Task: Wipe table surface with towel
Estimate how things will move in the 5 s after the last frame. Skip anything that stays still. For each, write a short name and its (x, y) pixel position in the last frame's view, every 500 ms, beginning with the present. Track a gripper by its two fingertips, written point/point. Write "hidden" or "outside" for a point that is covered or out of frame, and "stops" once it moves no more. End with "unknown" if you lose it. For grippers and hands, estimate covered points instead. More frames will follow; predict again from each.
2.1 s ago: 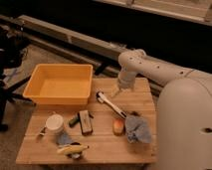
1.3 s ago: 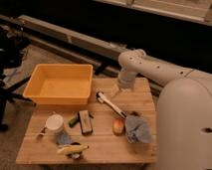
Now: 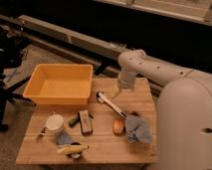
blue-gray towel: (138, 129) (138, 129) (138, 129) (138, 130) (138, 130) (139, 130) (141, 129) (139, 121) (133, 107) (126, 93) (127, 95)
robot's right gripper: (128, 92)/(111, 99) (140, 96)/(122, 102) (149, 106)/(130, 111) (153, 115)/(133, 121) (154, 118)/(134, 125) (152, 123)/(137, 129) (146, 124)/(142, 125) (141, 115)/(140, 115) (134, 99)/(133, 99) (125, 88)/(124, 89) (121, 89)/(121, 90)

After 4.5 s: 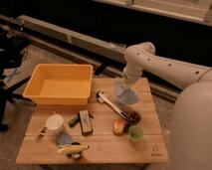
blue-gray towel: (126, 93) (127, 95) (128, 97) (127, 99) (126, 101) (124, 102) (119, 97) (115, 91) hidden (126, 93) hidden
robot's right gripper: (125, 88)/(124, 89) (121, 89)/(121, 90) (126, 91)/(125, 92) (135, 95)/(134, 96) (130, 106)/(129, 107) (118, 106)/(117, 107) (110, 94)/(109, 94) (112, 86)/(111, 87) (122, 85)/(121, 85) (130, 90)/(129, 91) (138, 96)/(137, 96)

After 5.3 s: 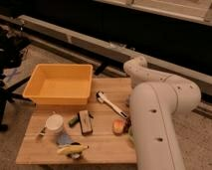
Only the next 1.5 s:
blue-gray towel: (136, 102) (128, 105) (116, 104) (114, 100)
robot's right gripper: (140, 99)/(139, 100) (131, 104)/(130, 104) (117, 102)/(116, 102) (113, 91)/(113, 91)

